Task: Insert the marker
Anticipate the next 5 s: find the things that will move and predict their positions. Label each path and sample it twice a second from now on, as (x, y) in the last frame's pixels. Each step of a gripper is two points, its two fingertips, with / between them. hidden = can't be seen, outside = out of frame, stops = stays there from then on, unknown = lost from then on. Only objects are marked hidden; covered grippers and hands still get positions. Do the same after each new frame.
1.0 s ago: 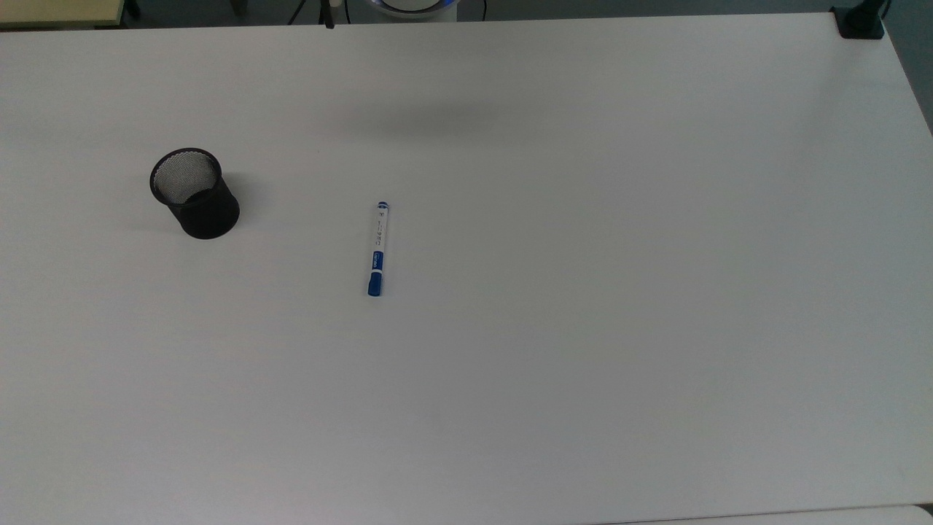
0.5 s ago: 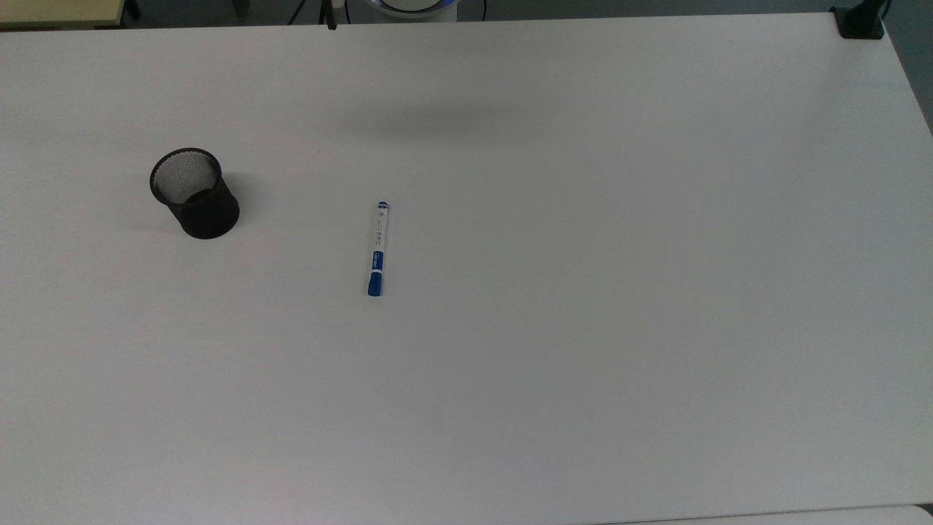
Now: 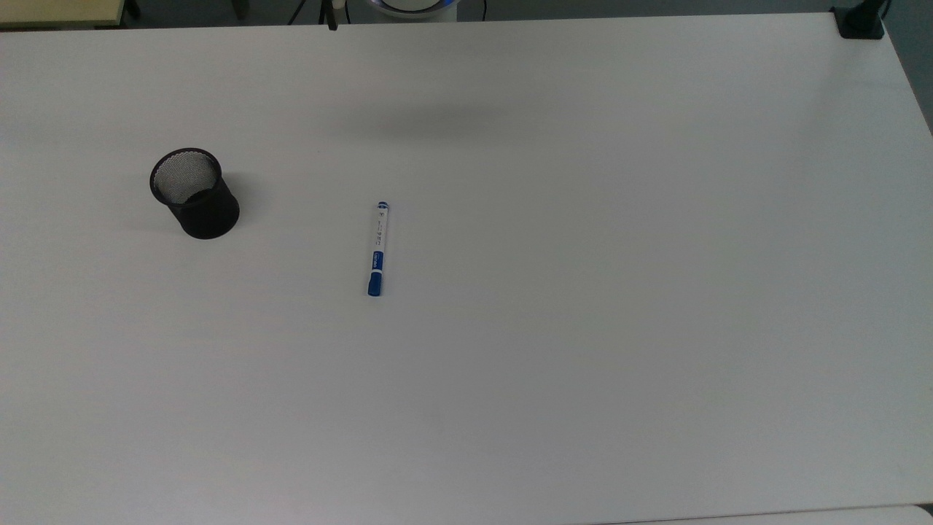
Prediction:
blue and white marker: (379, 249) (379, 249) (379, 249) (379, 249) (379, 249) (368, 253) (247, 202) (177, 167) (146, 180) (158, 193) hidden
gripper: (247, 16)/(331, 25) (267, 117)/(348, 112) (326, 232)/(399, 231) (351, 269)/(409, 270) (355, 273)/(395, 274) (363, 283)/(375, 284) (246, 229)/(260, 232) (171, 183)/(185, 186) (132, 196)/(147, 199) (142, 209)/(156, 213) (145, 208)/(169, 214)

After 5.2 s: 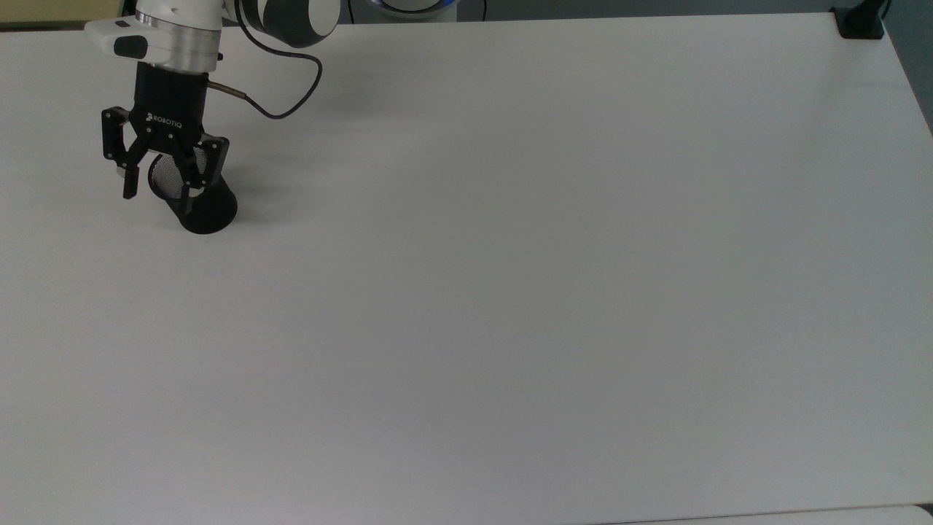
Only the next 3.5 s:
gripper: (132, 199)/(183, 214) (120, 180)/(191, 197) (108, 98)/(183, 109) (164, 22)/(233, 32) (246, 30)/(325, 48) (257, 50)/(341, 61) (251, 45)/(335, 56) (249, 39)/(329, 48)

